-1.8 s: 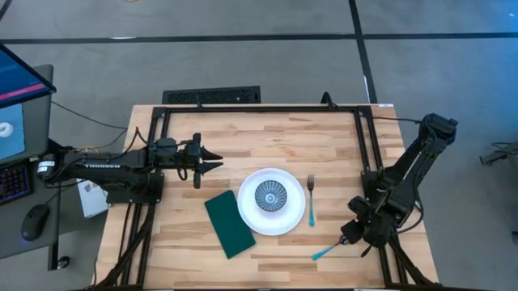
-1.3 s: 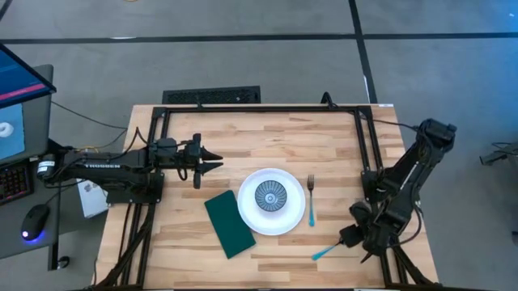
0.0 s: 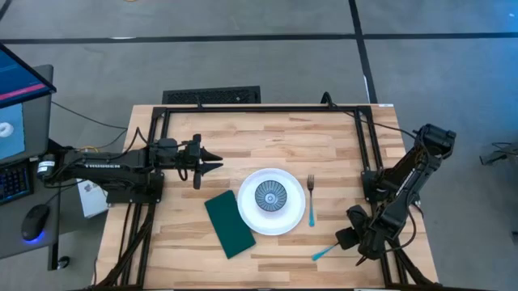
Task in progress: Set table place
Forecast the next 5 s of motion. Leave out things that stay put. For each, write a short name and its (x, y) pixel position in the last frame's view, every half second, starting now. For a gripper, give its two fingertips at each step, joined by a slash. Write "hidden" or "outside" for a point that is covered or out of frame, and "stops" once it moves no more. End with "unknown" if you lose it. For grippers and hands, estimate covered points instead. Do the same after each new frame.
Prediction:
spoon with teal handle: (330, 247) (330, 247) (326, 246) (319, 245) (309, 239) (291, 220) (272, 204) (260, 197) (260, 195) (258, 185) (256, 175)
robot's left gripper: (223, 159)/(224, 163) (223, 159)/(223, 164) (223, 159)/(223, 164) (223, 159)/(223, 164) (223, 159)/(223, 164) (223, 159)/(223, 164) (222, 161)/(223, 165) (223, 160)/(223, 164) (223, 162)/(223, 166) (222, 166)/(222, 175) (222, 163)/(223, 170)
robot's right gripper: (348, 239)/(353, 237) (348, 237)/(352, 235) (349, 237)/(350, 237) (342, 236)/(342, 236) (331, 234)/(331, 234) (314, 211)/(314, 211) (287, 190)/(287, 190) (280, 186)/(280, 186) (280, 185)/(280, 185) (280, 184)/(280, 184) (279, 170)/(279, 170)

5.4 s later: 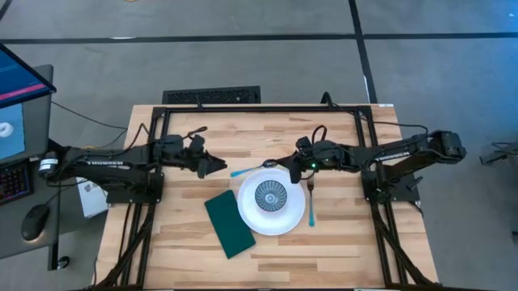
spoon with teal handle: (255, 167) (254, 165) (253, 164) (253, 163) (254, 163) (255, 169) (256, 173) (257, 184) (259, 192) stops
robot's left gripper: (226, 162)/(228, 165) (236, 163)/(238, 167) (240, 168)/(242, 172) (240, 169)/(241, 171) (240, 171)/(240, 171) (239, 175)/(239, 175) (237, 181)/(237, 181) (240, 180)/(240, 180) (244, 195)/(244, 195) stops
robot's right gripper: (276, 161)/(276, 161) (277, 157)/(277, 157) (277, 155)/(277, 155) (277, 156)/(277, 156) (277, 156)/(277, 156) (276, 165)/(278, 161) (279, 159)/(281, 151) (283, 158)/(287, 150) (286, 166)/(290, 158) stops

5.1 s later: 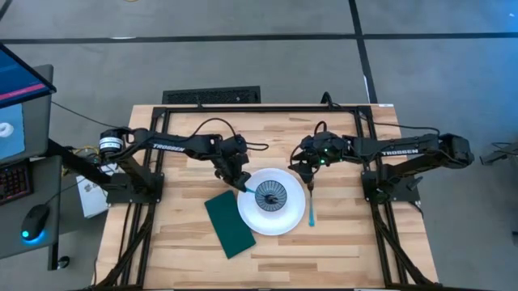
robot's left gripper: (245, 190)/(246, 191) (236, 189)/(241, 191) (227, 147)/(230, 152) (210, 136)/(214, 144) (201, 146)/(204, 153) (197, 149)/(200, 157) stops
robot's right gripper: (288, 167)/(292, 159) (288, 167)/(292, 159) (289, 161)/(293, 153) (312, 150)/(316, 138) (321, 159)/(324, 148) (323, 161)/(327, 149) (325, 156)/(329, 145) stops

